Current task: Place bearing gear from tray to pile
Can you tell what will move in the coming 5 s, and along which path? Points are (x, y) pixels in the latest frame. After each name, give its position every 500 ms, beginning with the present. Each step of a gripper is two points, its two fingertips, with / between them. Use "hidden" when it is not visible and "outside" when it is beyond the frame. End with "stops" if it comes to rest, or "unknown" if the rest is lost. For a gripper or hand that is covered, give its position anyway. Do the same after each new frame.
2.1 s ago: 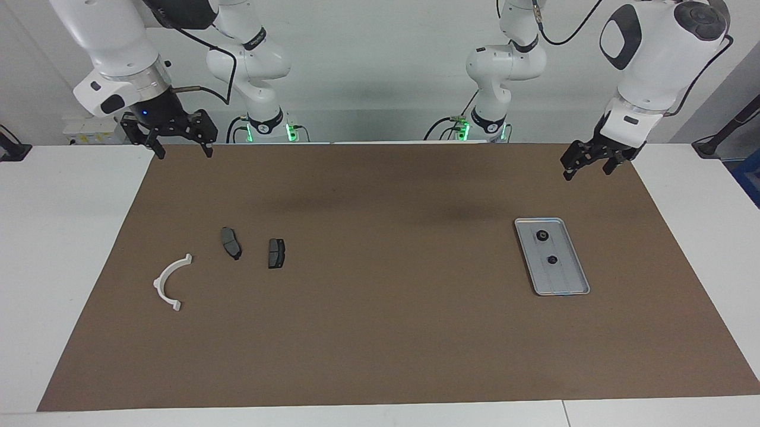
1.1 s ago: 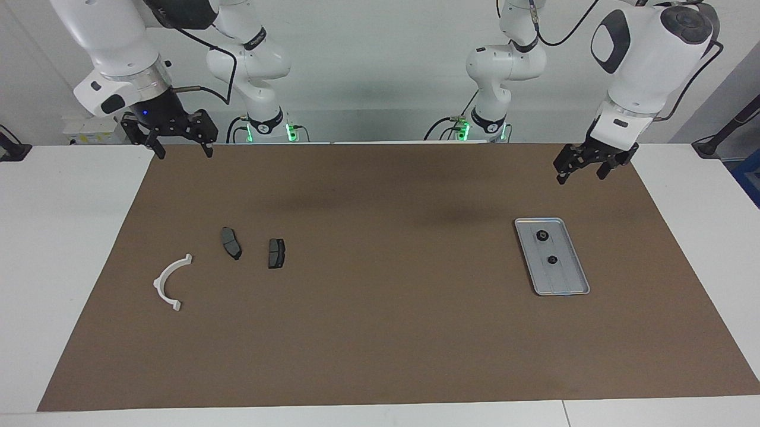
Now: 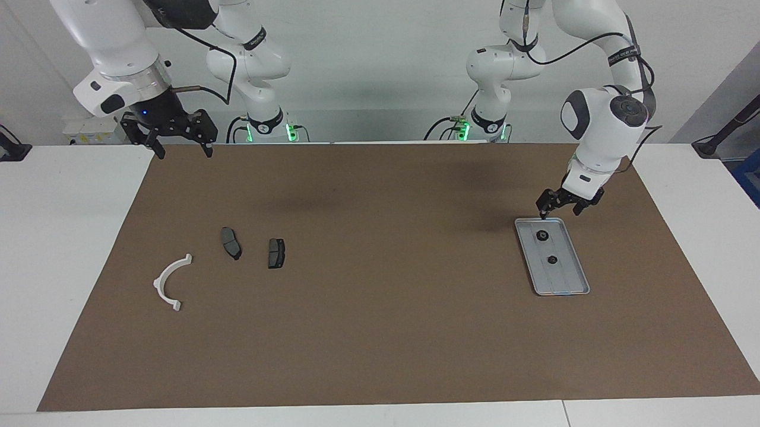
larger black bearing gear: (543, 235) (543, 235) (543, 235) (543, 235) (543, 235) (538, 235) (477, 239) (411, 250) stops
robot's left gripper: (546, 221)/(571, 217) (538, 240)/(556, 236) (538, 241)/(555, 237) (537, 242)/(555, 237) (536, 241)/(553, 236) (538, 240)/(547, 237) (473, 241)/(483, 236) (413, 257)/(422, 252) (408, 261)/(418, 256) (401, 263)/(418, 253) (440, 260)/(468, 245)

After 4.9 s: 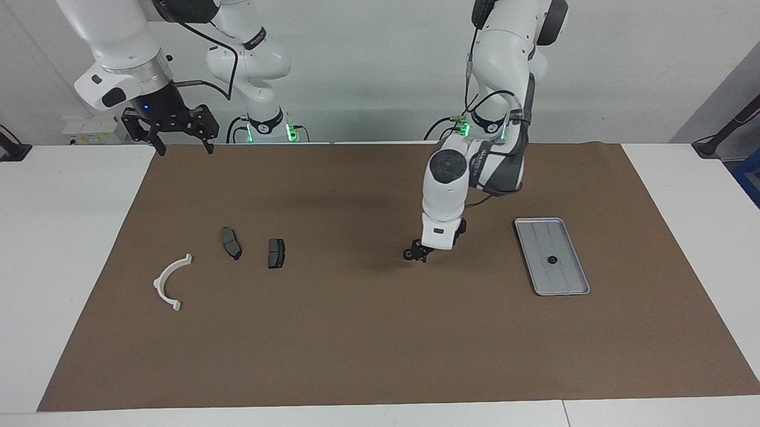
larger black bearing gear: (408, 254) (408, 254) (408, 254) (408, 254) (408, 254) (408, 254) (408, 254) (408, 254) (406, 254) (359, 261) (244, 271)
smaller black bearing gear: (552, 259) (552, 259) (552, 259) (552, 259) (552, 259) (552, 259) (552, 259) (552, 259) (552, 259) (549, 258) (493, 251)
robot's left gripper: (424, 262)/(450, 245) (518, 259)/(548, 248) (551, 265)/(575, 259) (547, 263)/(564, 259) (546, 263)/(561, 259) (545, 262)/(560, 259) (549, 262)/(561, 258) (549, 263)/(561, 260) (548, 263)/(560, 260) (550, 263)/(557, 261) (503, 256)/(510, 253)
robot's right gripper: (165, 152)/(209, 151) (226, 146)/(267, 148) (343, 168)/(379, 176) (389, 227)/(421, 238) (393, 248)/(424, 260) (395, 250)/(425, 261) (397, 252)/(426, 262) (401, 254)/(422, 262) (405, 257)/(416, 261) (353, 263)/(366, 265) (239, 271)/(255, 269)

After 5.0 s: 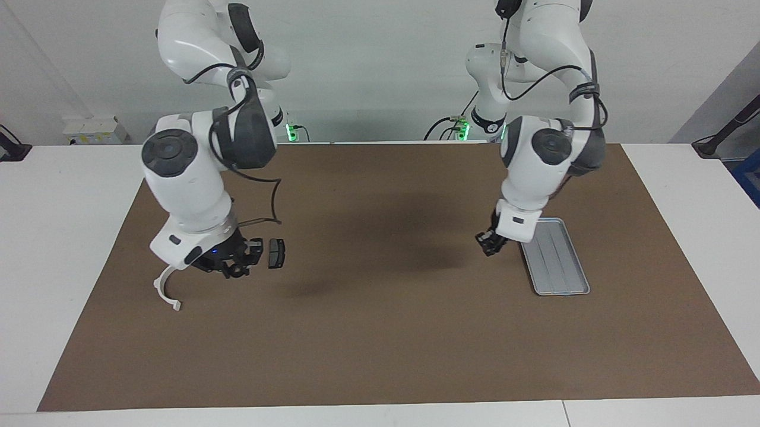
larger black bearing gear: (235, 272) (221, 300) (236, 308) (240, 305) stops
smaller black bearing gear: (488, 250) (393, 244) (397, 252) (403, 252) stops
robot's left gripper: (493, 255)/(500, 252) (395, 249)/(402, 245) (399, 256)/(405, 253) (403, 257)/(409, 253) (406, 260)/(422, 250) (471, 241)/(498, 223) (544, 190)/(575, 176) (561, 183)/(594, 172) stops
robot's right gripper: (231, 274)/(247, 271) (217, 303)/(232, 300) (231, 311)/(244, 308) (234, 308)/(247, 306) (235, 296)/(264, 292) (318, 238)/(353, 246) (381, 221)/(411, 233) (389, 237)/(418, 248) (391, 240)/(420, 250) (391, 244)/(417, 254) (400, 250)/(407, 253)

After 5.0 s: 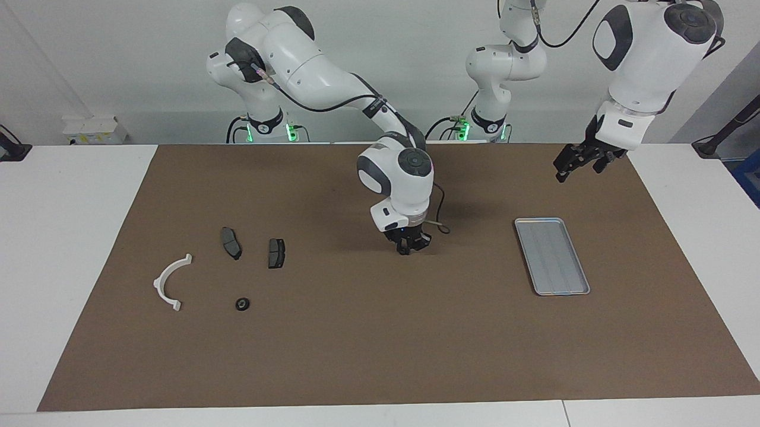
smaller black bearing gear: (406, 251) (367, 258) (255, 271) (205, 291) (211, 300) stops
robot's right gripper: (400, 250)/(407, 253) (369, 256)/(377, 259) (239, 271)/(249, 271) (198, 294)/(208, 293) (209, 302)/(218, 300) (210, 305)/(219, 303) (188, 294)/(225, 289) (191, 233)/(236, 227) (198, 195)/(244, 189) (164, 177)/(210, 172) (164, 164)/(209, 159)

